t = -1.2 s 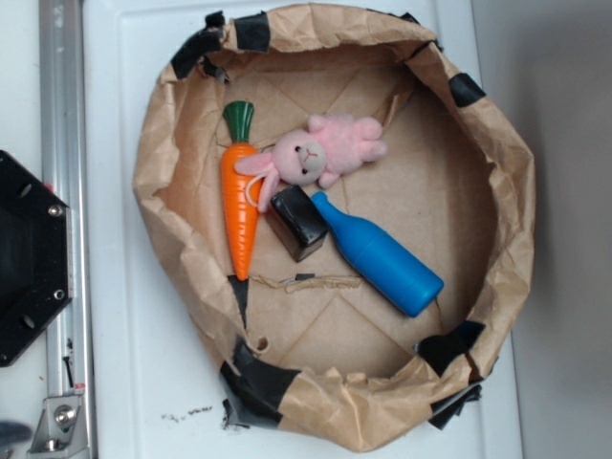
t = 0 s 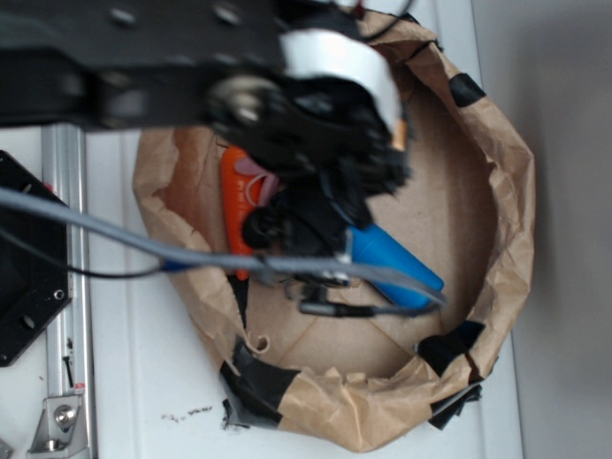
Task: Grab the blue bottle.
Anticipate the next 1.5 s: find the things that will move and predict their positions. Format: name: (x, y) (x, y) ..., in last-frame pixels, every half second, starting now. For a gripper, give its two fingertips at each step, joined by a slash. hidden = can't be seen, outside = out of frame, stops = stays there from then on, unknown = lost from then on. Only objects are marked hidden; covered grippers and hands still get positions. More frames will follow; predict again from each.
blue plastic bottle: (381, 257) (381, 261) hidden (297, 157)
robot's right gripper: (348, 133)/(338, 237) (409, 247)/(368, 316) (396, 248)/(357, 312) (329, 134)/(317, 237)

